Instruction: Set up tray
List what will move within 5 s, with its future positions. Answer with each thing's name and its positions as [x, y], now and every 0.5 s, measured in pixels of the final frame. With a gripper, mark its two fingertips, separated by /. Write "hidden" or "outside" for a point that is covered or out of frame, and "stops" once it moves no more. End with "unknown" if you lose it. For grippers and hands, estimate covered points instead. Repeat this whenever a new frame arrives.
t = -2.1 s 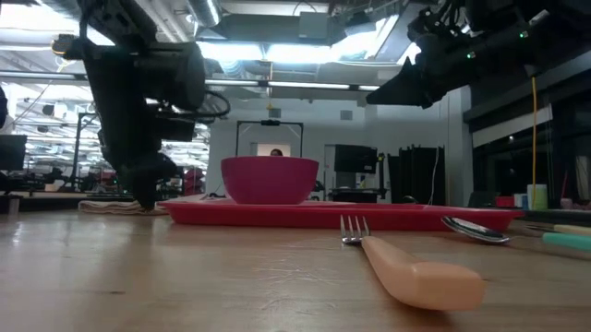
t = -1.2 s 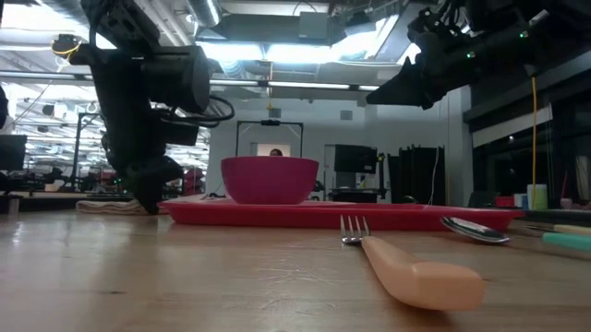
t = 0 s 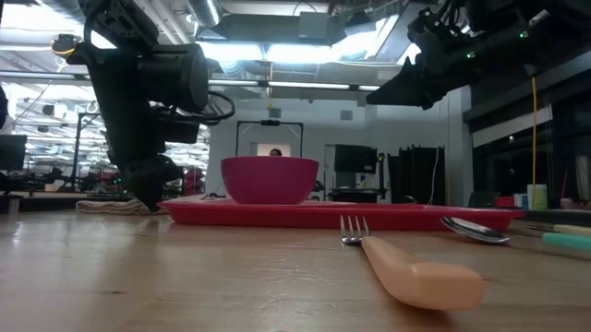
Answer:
pink cloth napkin: [126, 207] [126, 207] [126, 207] [126, 207] [126, 207] [117, 196] [125, 179] [133, 161] [150, 141] [196, 107] [243, 74]
robot's left gripper: [150, 198]/[156, 209] [142, 198]/[148, 210] [140, 203]/[145, 215] [136, 208]/[140, 217] [134, 214]/[134, 214] [127, 183]/[127, 183] [118, 142]/[118, 142] [124, 119]/[124, 119] [150, 83]/[150, 83] [188, 37]/[189, 37] outside

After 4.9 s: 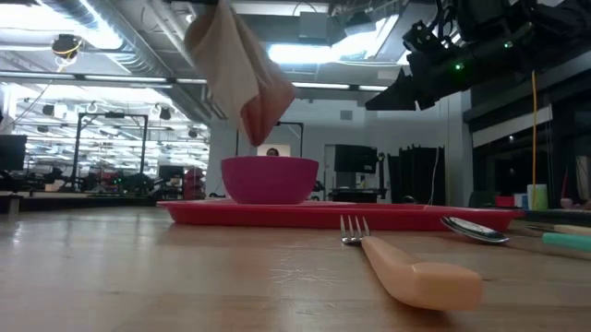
pink cloth napkin: [240, 73] [255, 79] [262, 79] [267, 76] [269, 76] [266, 78] [264, 79] [263, 81] [264, 84] [269, 88] [282, 97]
robot's left gripper: outside/[216, 0] outside [242, 5]/[242, 5] outside [243, 1]/[243, 1] [242, 1]/[243, 2] [238, 7]/[238, 8] [239, 6]/[239, 7] [239, 7]/[239, 7] [252, 13]/[252, 13] [262, 20]/[263, 20]
robot's right gripper: [365, 107]/[365, 107] [359, 84]/[359, 84] [352, 55]/[352, 59] [322, 27]/[319, 42] [275, 17]/[280, 37] [254, 16]/[262, 42] [250, 7]/[260, 35] [250, 9]/[262, 35] [249, 10]/[262, 34] [239, 19]/[255, 38] [253, 40]/[271, 50]

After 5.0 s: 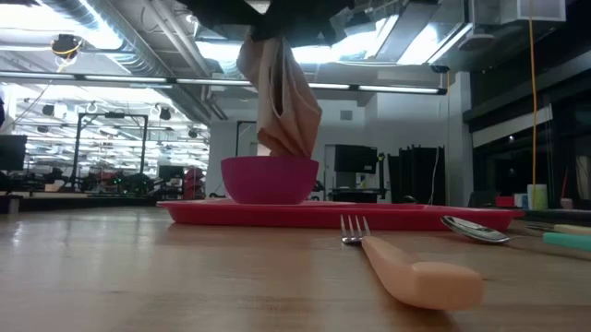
pink cloth napkin: [282, 97] [277, 93] [272, 89] [277, 80] [295, 73] [322, 76] [342, 84] [356, 102] [366, 116] [374, 135] [370, 145]
robot's left gripper: [262, 20]/[263, 20] [260, 27]/[260, 27] [256, 14]/[257, 15] outside outside [191, 41]/[187, 39] [187, 46]/[181, 43] [191, 53]/[188, 51] stops
robot's right gripper: [253, 40]/[271, 50] [257, 42]/[266, 47] [254, 39]/[255, 39] [255, 32]/[256, 32] [276, 19]/[277, 19] [302, 28]/[303, 29] [334, 31]/[334, 31] [349, 62]/[349, 62] [354, 75]/[353, 74] [363, 93]/[363, 93] [360, 112]/[360, 111]

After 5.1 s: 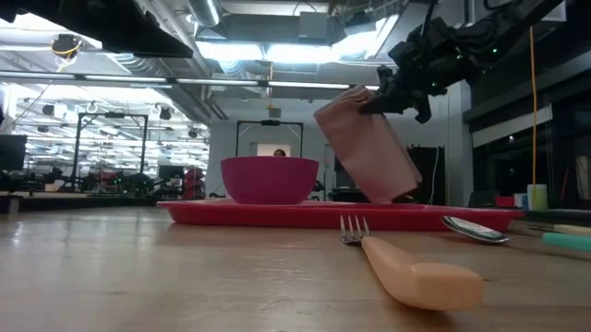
pink cloth napkin: [368, 146] [372, 179] [382, 184] [395, 188] [397, 196] [400, 199] [401, 199] [401, 199] [403, 200] stops
robot's right gripper: [359, 110]/[358, 110] [364, 157]/[363, 157] [381, 170]/[380, 170] [400, 181]/[399, 182] [401, 204]/[400, 204] [406, 212]/[405, 212] [410, 214]/[406, 213] [413, 215]/[402, 212] [417, 210]/[400, 205] [445, 204]/[428, 203] [436, 194]/[422, 191]

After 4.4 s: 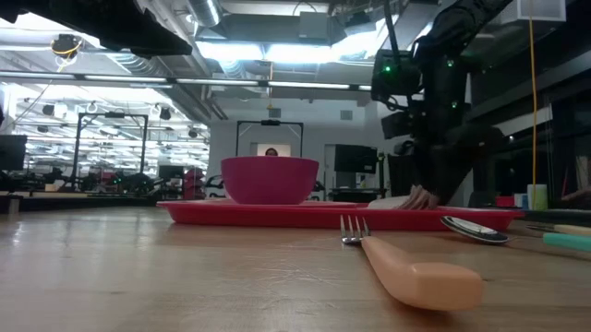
pink cloth napkin: [405, 201] [406, 201] [407, 202] [407, 202] [407, 203] [408, 204] [416, 203] stops
robot's left gripper: [190, 49]/[186, 46] [190, 49]/[186, 46] [190, 49]/[186, 46] [190, 48]/[186, 46] [191, 50]/[187, 45] [202, 63]/[200, 60] [213, 79]/[211, 76] [217, 78]/[215, 76] [214, 85]/[212, 84] [195, 91]/[195, 91] [179, 48]/[179, 48]
robot's right gripper: [441, 206]/[423, 204] [443, 199]/[429, 196] [386, 183]/[381, 182] [386, 196]/[386, 196] [392, 209]/[392, 209] [415, 222]/[415, 222] [447, 229]/[447, 229] [442, 223]/[442, 223] [405, 184]/[405, 184] [370, 118]/[370, 118] [378, 109]/[378, 109]

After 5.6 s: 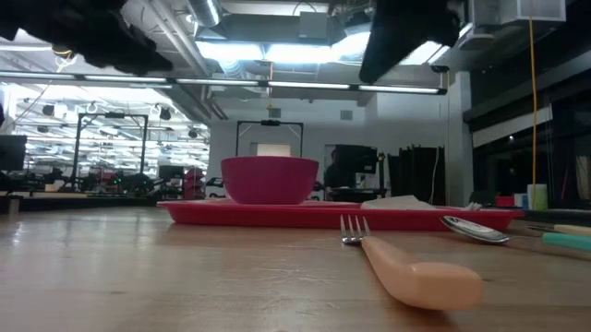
fork with peach handle: [409, 268] [409, 268] [409, 268] [409, 268] [409, 268] [409, 268] [409, 268] [409, 268] [417, 269] [458, 270] [500, 271]
robot's left gripper: [172, 66]/[172, 65] [142, 25]/[142, 24] [144, 33]/[144, 33] stops
robot's right gripper: [366, 84]/[366, 84] [359, 82]/[359, 82] [379, 92]/[382, 94] [388, 144]/[395, 147] [358, 155]/[392, 173] [351, 153]/[390, 172] [352, 161]/[391, 179] [346, 222]/[390, 237] [375, 259]/[420, 267] [412, 266]/[449, 265] [424, 270]/[450, 265]

